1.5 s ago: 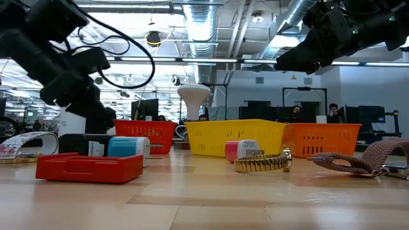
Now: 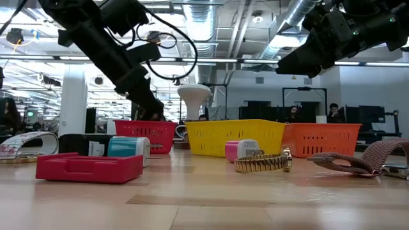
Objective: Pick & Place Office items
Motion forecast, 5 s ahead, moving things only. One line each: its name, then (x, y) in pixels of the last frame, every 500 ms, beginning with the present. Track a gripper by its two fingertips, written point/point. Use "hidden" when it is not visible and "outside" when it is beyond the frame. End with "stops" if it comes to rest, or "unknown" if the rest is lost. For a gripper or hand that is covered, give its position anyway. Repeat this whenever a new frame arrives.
blue and white charger: (129, 152) (129, 152) (129, 152) (129, 152) (129, 152) (129, 152) (129, 152) (126, 152) (162, 126) (189, 106) hidden
robot's left gripper: (160, 112)/(161, 113) (160, 111)/(162, 112) (163, 111)/(165, 111) (170, 103)/(171, 103) (169, 84)/(166, 78) (182, 88)/(174, 75) (147, 138)/(138, 136) (143, 152)/(133, 153) (141, 152)/(132, 152) (225, 78)/(226, 76) (223, 120)/(224, 121)
robot's right gripper: (277, 65)/(276, 71) (277, 64)/(276, 71) (277, 64)/(276, 72) (277, 68)/(276, 76) (276, 70)/(276, 77) (274, 68)/(274, 75) (275, 70)/(275, 77) (275, 71)/(275, 77) (275, 71)/(275, 77) (275, 70)/(275, 76) (275, 75)/(276, 81)

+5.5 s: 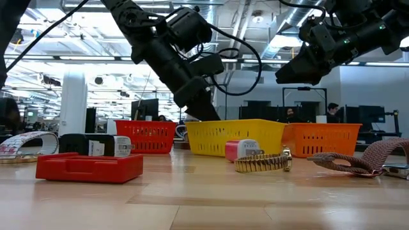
robot's left gripper: (222, 128)/(222, 130) (221, 128)/(222, 130) (224, 110)/(225, 110) (226, 60)/(227, 56) (226, 63)/(227, 60) stops
robot's right gripper: (275, 76)/(276, 81) (275, 76)/(276, 81) (277, 74)/(276, 79) (332, 23)/(313, 40) (396, 5)/(351, 29) outside outside outside outside outside outside

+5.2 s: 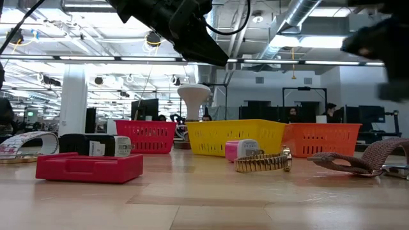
watch with white patterned strap: (27, 148) (27, 148) (27, 148) (27, 148) (27, 148) (27, 148) (27, 148) (25, 148) (6, 148) stops
robot's left gripper: (226, 64)/(227, 60) (226, 64)/(227, 60) (226, 63)/(227, 60) (226, 63)/(227, 60) (199, 62)/(198, 56) (125, 76)/(131, 66) (51, 130)/(60, 126) (39, 138)/(51, 135) (0, 136)/(15, 130) outside/(4, 108) outside/(8, 132)
robot's right gripper: outside/(402, 99) (317, 99)/(311, 98) (300, 139)/(300, 137) (298, 143)/(298, 141) (289, 87)/(289, 91) (270, 73)/(267, 81) (262, 74)/(259, 79) (251, 75)/(251, 79) stops

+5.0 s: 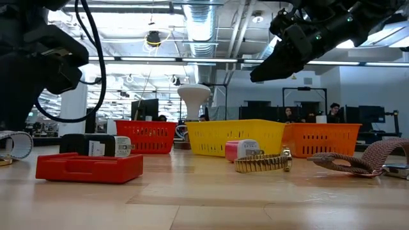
watch with white patterned strap: (6, 148) (8, 148) (9, 149) (10, 149) (16, 149) (31, 135) (95, 97) (128, 110) (147, 121) hidden hidden
robot's left gripper: outside/(8, 132) (6, 139)/(24, 134) (8, 152)/(22, 149) (5, 152)/(24, 147) (24, 151)/(34, 148) (40, 137)/(49, 133) (120, 83)/(124, 80) (148, 96)/(149, 96) (159, 110)/(161, 109) (157, 111)/(163, 108) (171, 83)/(172, 75)

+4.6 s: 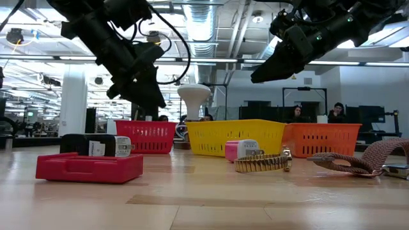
black power adapter: (88, 148) (88, 148) (88, 148) (88, 148) (88, 148) (88, 148) (90, 147) (113, 139) (199, 105) hidden hidden
robot's left gripper: (157, 110)/(164, 107) (165, 81)/(165, 71) (171, 20)/outside (117, 93)/(122, 75) (87, 136)/(93, 125) (84, 157)/(94, 143) (82, 166)/(87, 158) (109, 158)/(114, 151) (214, 112)/(219, 102) (222, 106)/(225, 101) (222, 107)/(225, 100)

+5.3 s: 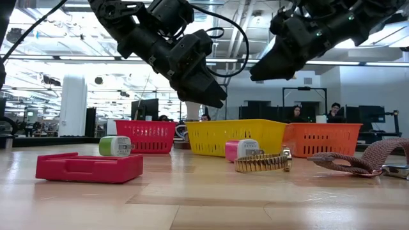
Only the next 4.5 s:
red plastic holder: (89, 168) (89, 168) (89, 168) (89, 168) (89, 168) (119, 135) (155, 93) (177, 64) (189, 44) (200, 23)
robot's left gripper: (222, 106)/(225, 99) (225, 101)/(225, 92) (170, 121)/(147, 104) (109, 155)/(67, 155) (109, 149)/(59, 144) (102, 174)/(63, 180) (135, 145)/(119, 142) (191, 57)/(189, 39) (192, 54)/(189, 34) (199, 37)/(195, 14)
robot's right gripper: (250, 73)/(250, 79) (263, 55)/(258, 65) (270, 47)/(263, 59) (264, 31)/(258, 46) (265, 32)/(258, 47) (265, 32)/(258, 46) (279, 17)/(264, 27) (263, 6)/(249, 1) (214, 27)/(206, 19) (211, 18)/(200, 6)

